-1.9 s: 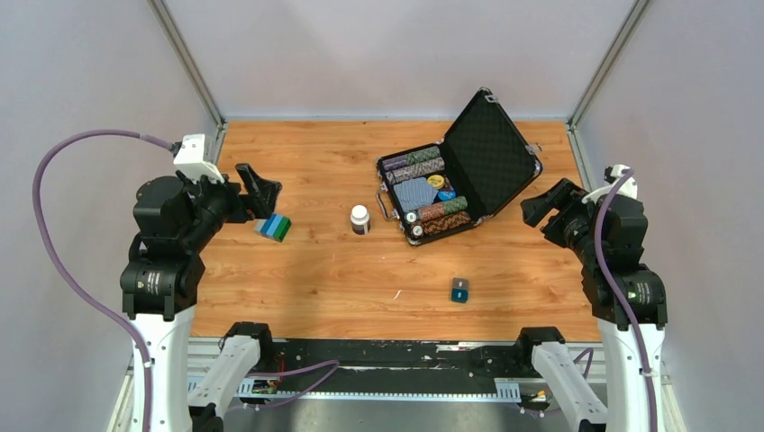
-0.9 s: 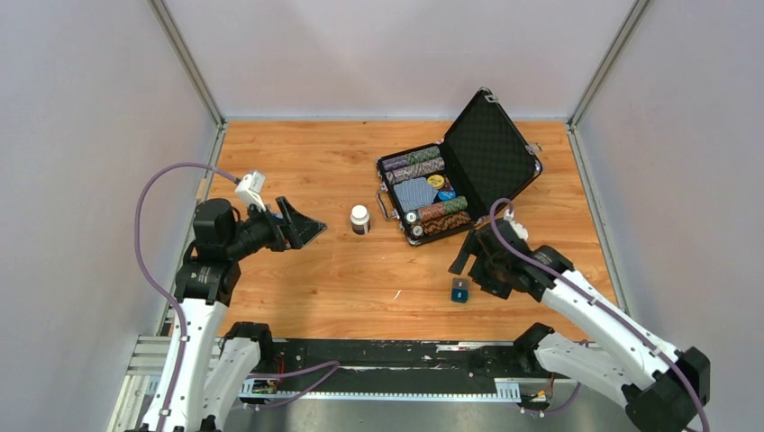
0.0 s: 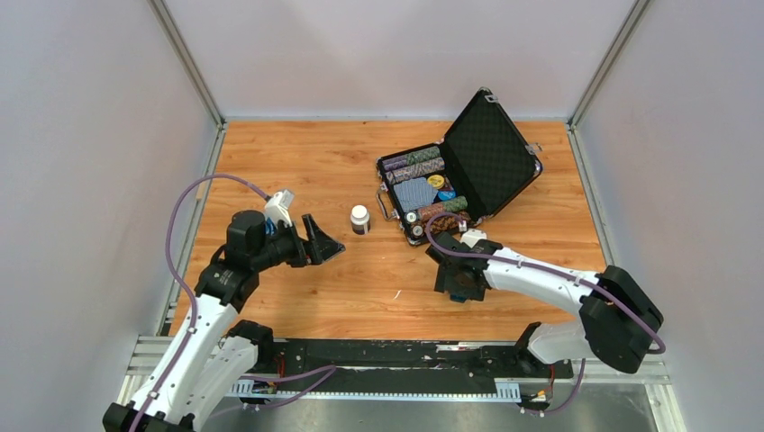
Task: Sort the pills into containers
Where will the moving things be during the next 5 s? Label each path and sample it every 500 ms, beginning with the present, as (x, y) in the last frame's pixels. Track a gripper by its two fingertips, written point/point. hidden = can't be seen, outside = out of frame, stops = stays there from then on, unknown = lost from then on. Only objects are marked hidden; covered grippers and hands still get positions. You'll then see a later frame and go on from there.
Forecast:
teal and grey pill box: (460, 290) hidden (419, 269) (405, 264) hidden hidden (403, 255) (399, 255) (400, 251) (403, 250) (406, 253)
robot's left gripper: (321, 248)/(343, 246) (328, 255)/(348, 252) (363, 257)/(381, 255) (391, 254)/(409, 252) (405, 251)/(410, 250) (405, 249)/(411, 248) (400, 245)/(406, 245) (396, 246)/(402, 246) (390, 240)/(396, 239) (395, 242)/(401, 242) (399, 245)/(405, 245)
robot's right gripper: (444, 290)/(467, 295) (448, 293)/(464, 295) (412, 276)/(425, 273) (401, 272)/(413, 265) (399, 267)/(411, 261) (398, 266)/(413, 261) (414, 254)/(441, 249) (399, 263)/(428, 253) (406, 253)/(430, 247) (422, 250)/(445, 248) (420, 252)/(445, 245)

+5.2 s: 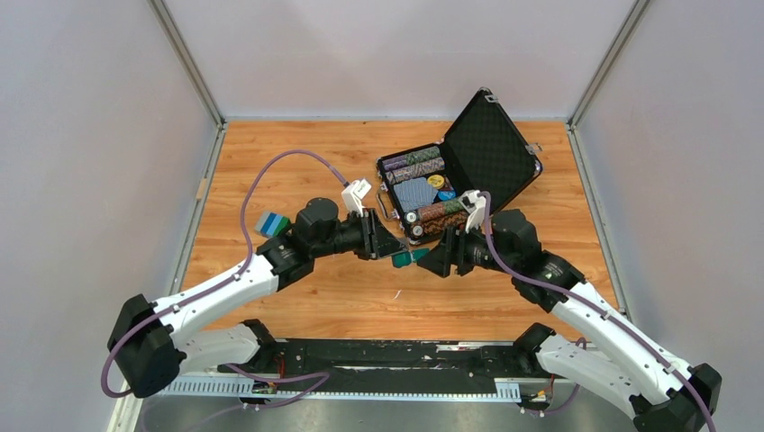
teal and grey pill box: (407, 254) (409, 255) (409, 255) (413, 278) (416, 285) stops
white pill bottle with dark label: hidden hidden (361, 221) (361, 221) (361, 221) (361, 221) (361, 221) (359, 219) (364, 217) (380, 226) (389, 241)
white bottle cap: hidden hidden (359, 212) (359, 212) (359, 212) (359, 212) (359, 212) hidden hidden (384, 218) (397, 232)
robot's left gripper: (401, 245)/(406, 246) (405, 246)/(409, 247) (389, 243)/(410, 246) (342, 234)/(373, 233) (338, 238)/(370, 238) (319, 236)/(352, 233) (296, 247)/(330, 240) (297, 252)/(332, 245) (313, 249)/(346, 248) (356, 228)/(382, 241) (390, 232)/(400, 254)
robot's right gripper: (418, 261)/(432, 256) (419, 260)/(424, 257) (420, 259)/(421, 258) (422, 281)/(424, 281) (424, 286)/(433, 286) (395, 245)/(418, 244) (360, 223)/(385, 219) (353, 215)/(372, 210) (358, 213)/(371, 209) (389, 212)/(402, 208) (397, 232)/(408, 229)

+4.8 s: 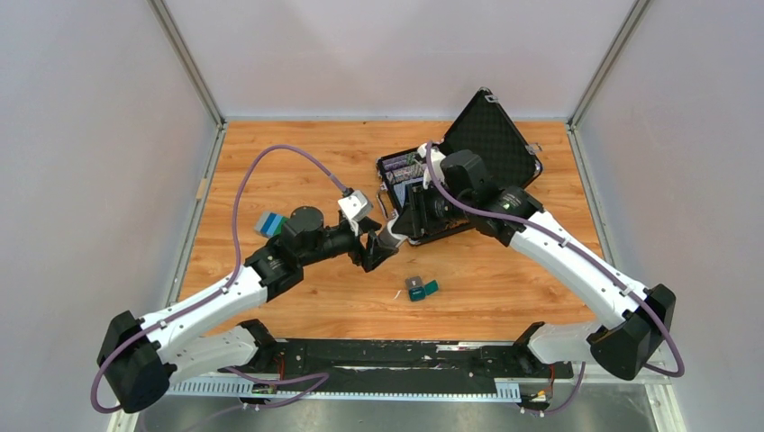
robot's left gripper: (381, 227)/(398, 249) (397, 240)/(405, 265) (395, 235)/(402, 252) (390, 228)/(400, 244) (395, 234)/(403, 250) (396, 231)/(403, 249) (392, 224)/(402, 240) (394, 239)/(401, 256) (386, 226)/(395, 243) stops
robot's right gripper: (395, 228)/(407, 225) (398, 236)/(408, 232) (390, 235)/(413, 232) (390, 214)/(402, 216) (399, 222)/(405, 218) (394, 220)/(414, 214) (396, 211)/(405, 213) (395, 232)/(405, 217) (386, 219)/(406, 223) (389, 216)/(406, 222) (400, 217)/(404, 215)

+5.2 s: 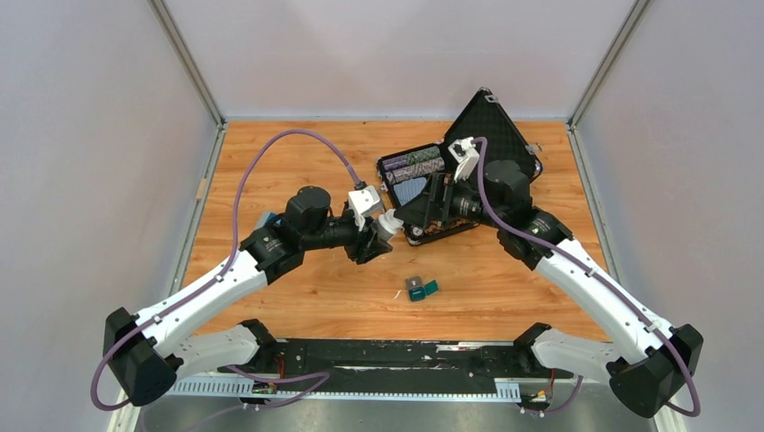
robot's right gripper: (395, 213)/(415, 209) (387, 216)/(396, 217) (400, 232)/(403, 223) (390, 214)/(409, 212) (394, 209)/(404, 213) (392, 235)/(405, 220) (397, 213)/(413, 217) (396, 218)/(402, 219) (393, 230)/(408, 218) (385, 216)/(396, 217) (387, 224)/(393, 219)

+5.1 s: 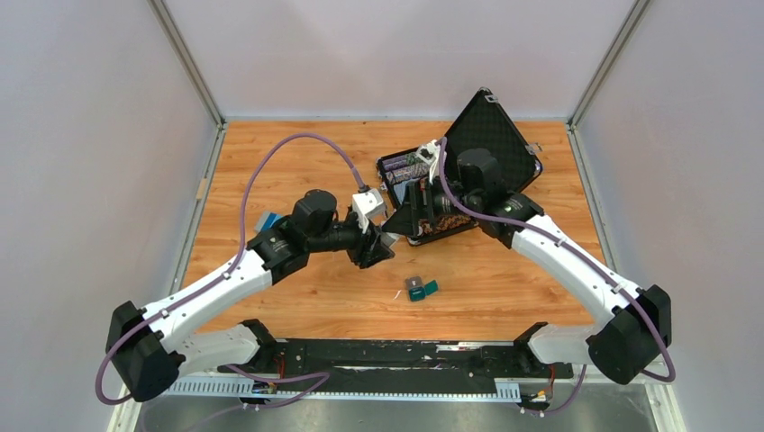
white pill bottle with dark label: (384, 237) (383, 230) (391, 235) (394, 238) (397, 232) (397, 221) (398, 217) (401, 220) (401, 231) (399, 248) (402, 262)
white bottle cap: (392, 229) (390, 222) (400, 227) (404, 230) (407, 223) (406, 214) (410, 209) (415, 209) (432, 189) hidden hidden
robot's left gripper: (384, 237)/(394, 253) (378, 232)/(389, 246) (392, 235)/(400, 252) (404, 239)/(405, 260) (405, 231)/(408, 251) (398, 216)/(406, 235) (395, 214)/(404, 232) (406, 218)/(411, 238) (402, 234)/(404, 254) (397, 249)/(401, 268) (394, 268)/(399, 285)
robot's right gripper: (384, 226)/(402, 214) (385, 217)/(395, 221) (397, 226)/(401, 221) (406, 236)/(407, 223) (399, 228)/(410, 205) (395, 200)/(418, 203) (401, 203)/(411, 205) (415, 211)/(418, 203) (428, 195)/(432, 186) (461, 228)/(473, 233) (479, 263)/(494, 271)

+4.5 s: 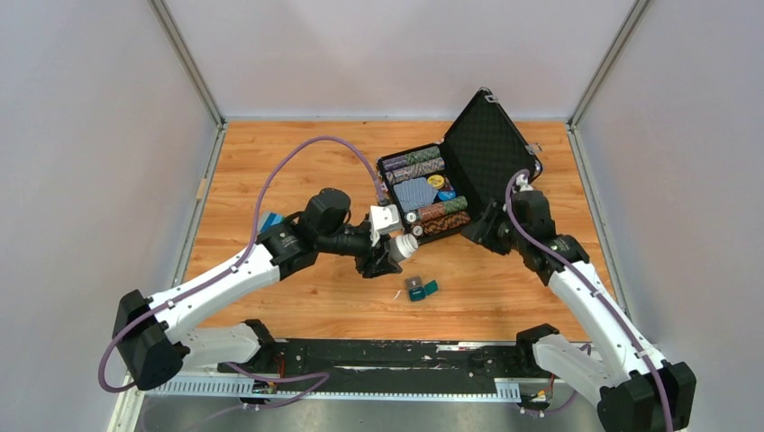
white pill bottle with dark label: (399, 249) (403, 263) (406, 274) (405, 282) (406, 291) hidden hidden hidden hidden hidden hidden
robot's left gripper: (397, 250)/(401, 269) (394, 269)/(399, 286) (395, 277)/(400, 294) (393, 284)/(399, 301) (391, 290)/(397, 308) (391, 286)/(396, 305) stops
robot's right gripper: (463, 232)/(475, 238) (479, 263)/(494, 272) (480, 263)/(497, 274) stops

